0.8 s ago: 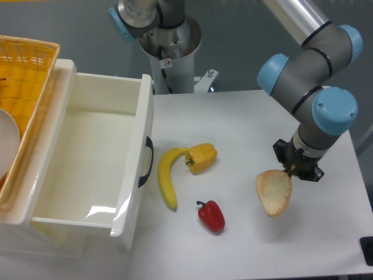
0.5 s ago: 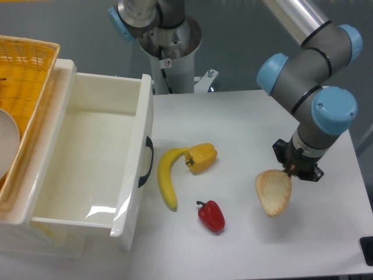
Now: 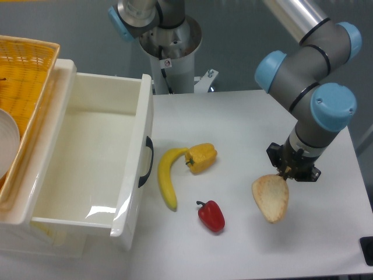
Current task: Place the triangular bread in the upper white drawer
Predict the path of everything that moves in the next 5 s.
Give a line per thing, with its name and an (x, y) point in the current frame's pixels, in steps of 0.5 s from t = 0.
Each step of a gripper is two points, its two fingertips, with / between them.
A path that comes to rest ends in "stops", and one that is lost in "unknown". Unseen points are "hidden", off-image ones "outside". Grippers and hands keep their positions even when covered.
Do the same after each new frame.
triangular bread slice: (271, 197) (245, 193) (217, 185) (197, 174) (161, 157) (117, 146) (97, 148) (94, 156) (101, 167) (113, 169) (118, 167)
gripper: (282, 177)/(282, 177) (261, 171)/(261, 171) (226, 163)/(226, 163) (209, 154)/(209, 154) (178, 134)/(178, 134) (127, 126)/(127, 126) (110, 127)/(110, 127) (113, 137)/(113, 137) (118, 147)/(105, 137) (125, 151)/(95, 128) (124, 151)/(93, 127)

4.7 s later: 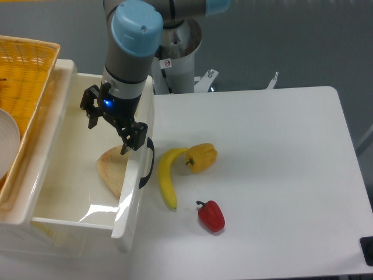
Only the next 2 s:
gripper: (123, 151)/(94, 127) (138, 151)/(105, 128) (190, 155)/(153, 137) (225, 169)/(188, 154) (254, 180)/(223, 161)

